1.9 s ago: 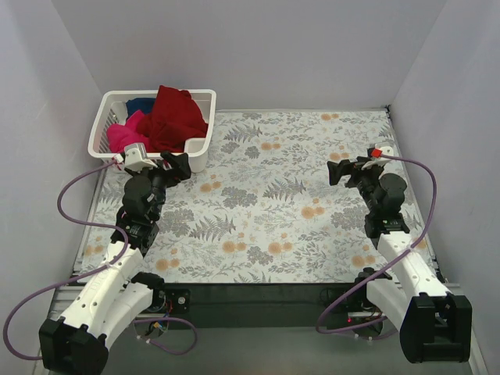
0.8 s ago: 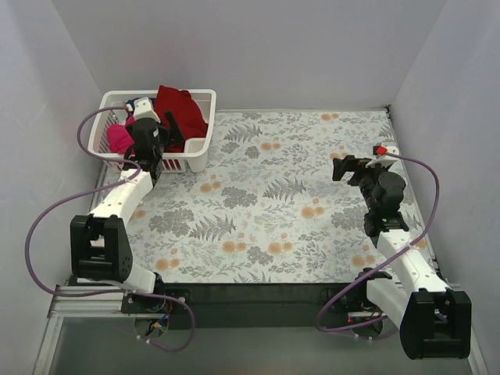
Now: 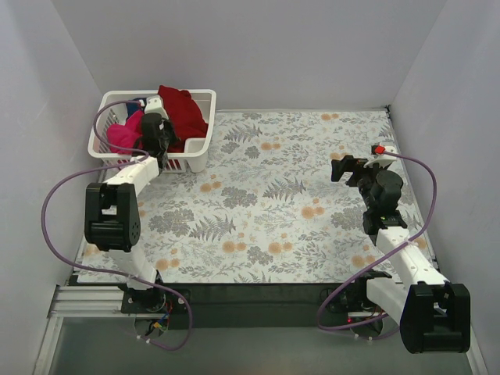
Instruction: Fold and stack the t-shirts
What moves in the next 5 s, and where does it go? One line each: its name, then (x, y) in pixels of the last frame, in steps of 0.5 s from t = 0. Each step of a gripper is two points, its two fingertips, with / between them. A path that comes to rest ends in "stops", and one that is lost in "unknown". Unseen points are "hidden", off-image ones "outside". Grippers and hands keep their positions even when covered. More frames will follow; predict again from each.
red t-shirt: (172, 131) (173, 130) (199, 127) (223, 156) (250, 199) (261, 212) (260, 211) (260, 200) (260, 169) (267, 222) (272, 221)
robot's left gripper: (177, 128)/(177, 128) (180, 115)/(180, 115) (203, 100)/(203, 100) (223, 107)/(223, 107) (268, 198)/(277, 193) (231, 188)/(244, 179) (229, 205)/(238, 198) (236, 197)/(236, 197) (239, 146)/(239, 146) (227, 219)/(238, 208) (233, 204)/(246, 193)
robot's right gripper: (335, 159)/(361, 160) (335, 160)/(360, 160) (333, 160)/(358, 161) (334, 159)/(359, 159) (329, 163)/(352, 163) (271, 177)/(290, 168) (270, 195)/(287, 187) (277, 195)/(277, 195) (284, 139)/(284, 139) (277, 228)/(292, 217) (281, 187)/(302, 178)

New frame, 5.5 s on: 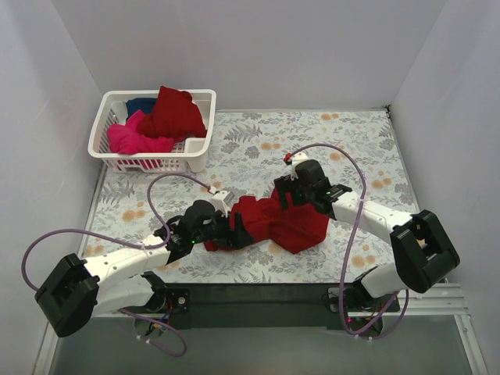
red t-shirt: (277, 221) (277, 220) (275, 219) (280, 189) (278, 202) (275, 202) (268, 198) (257, 193) stops
robot's left gripper: (245, 243)/(256, 234) (246, 251)/(251, 247) (243, 238)/(243, 238) (247, 202)/(247, 202) (239, 212)/(252, 203) (235, 197)/(245, 190) (235, 174)/(235, 174) (221, 165)/(221, 165) (219, 167)/(219, 167) (218, 168)/(218, 168) (212, 168)/(212, 168)
robot's right gripper: (281, 199)/(301, 191) (284, 206)/(299, 200) (293, 200)/(293, 200) (320, 167)/(320, 167) (313, 184)/(332, 181) (311, 181)/(330, 178) (313, 186)/(334, 183) (303, 193)/(321, 190) (299, 198)/(315, 194) (305, 196)/(323, 193) (311, 197)/(328, 196)

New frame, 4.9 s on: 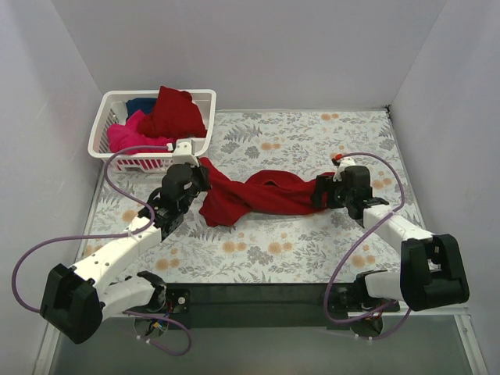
red t-shirt: (259, 195) (259, 195) (258, 193) (265, 173) (266, 155) (302, 185) (300, 200) (293, 114) (307, 134) (306, 199) (297, 205)
robot's left gripper: (213, 168)/(213, 168) (211, 167)/(211, 167) (211, 167)/(211, 167) (210, 146)/(210, 146) (205, 115)/(205, 115) (195, 129)/(195, 129) (251, 103)/(251, 103) (247, 67)/(247, 67) (195, 92)/(195, 92) (218, 88)/(218, 88) (257, 125)/(273, 118)
robot's right gripper: (312, 197)/(330, 196) (312, 199)/(322, 199) (323, 189)/(323, 189) (337, 147)/(337, 147) (370, 119)/(370, 119) (425, 125)/(425, 125) (367, 95)/(367, 95) (375, 58)/(375, 58) (437, 82)/(437, 82) (433, 83)/(433, 83) (342, 125)/(358, 122)

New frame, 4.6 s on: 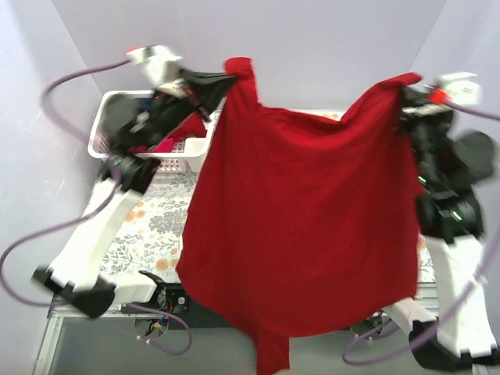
red t-shirt: (305, 213) (295, 203) (285, 194) (278, 186) (282, 184) (285, 182) stops
robot's left gripper: (243, 81)/(243, 81) (252, 133)/(271, 124) (253, 116)/(271, 107) (251, 167)/(267, 156) (256, 171)/(272, 160) (268, 168)/(284, 158) (273, 165)/(289, 155) (250, 168)/(266, 156) (230, 224)/(246, 208) (222, 255)/(239, 237) (228, 255)/(238, 243)
robot's right gripper: (403, 88)/(403, 88) (336, 127)/(356, 124) (329, 135)/(351, 133) (317, 159)/(336, 158) (326, 168)/(344, 169) (339, 165)/(357, 168) (344, 165)/(361, 168) (328, 173)/(347, 173) (333, 172)/(353, 173) stops

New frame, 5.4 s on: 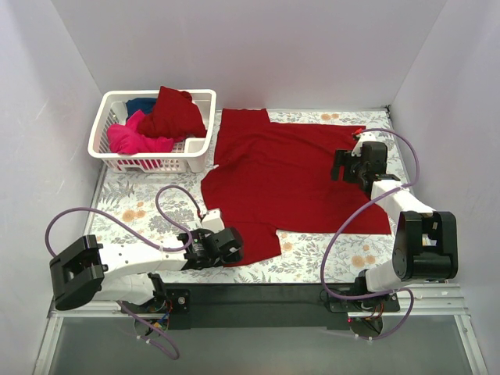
robot's left gripper: (230, 258)/(238, 247) (236, 254)/(236, 254) (253, 231)/(253, 231) (248, 227)/(248, 227) (243, 226)/(243, 226) (242, 225)/(242, 225) (241, 225)/(241, 225) (245, 229)/(245, 229) (246, 232)/(246, 232) (244, 229)/(244, 229) (251, 200)/(251, 200)
robot's right gripper: (333, 171)/(353, 172) (333, 172)/(353, 173) (344, 176)/(365, 179) (355, 204)/(378, 213) (368, 217)/(389, 231) (374, 220)/(392, 235) (383, 222)/(387, 225) (381, 225)/(381, 225) (386, 219)/(386, 219) (391, 211)/(391, 211) (389, 186)/(389, 186)

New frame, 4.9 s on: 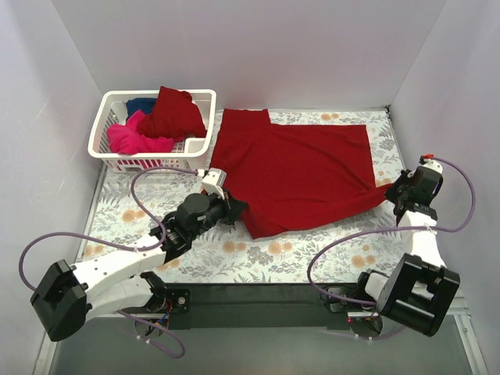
red t-shirt: (291, 173) (290, 166) (289, 160) (289, 158) (289, 158) (287, 158) (286, 159) stops
robot's left gripper: (251, 204)/(251, 204) (249, 169)/(249, 169) (246, 143)/(246, 143) (235, 133)/(246, 121) (238, 156)/(250, 142) (242, 184)/(253, 170) (236, 200)/(246, 186) (234, 210)/(244, 196) (233, 212)/(243, 198) (232, 213)/(242, 199) (230, 215)/(240, 201)
robot's right gripper: (390, 188)/(390, 188) (383, 159)/(383, 159) (372, 153)/(372, 153) (368, 149)/(374, 151) (346, 147)/(361, 148) (297, 166)/(310, 163) (257, 168)/(266, 162) (246, 178)/(253, 171) (249, 188)/(254, 183) (252, 182)/(252, 182) (252, 171)/(252, 171)

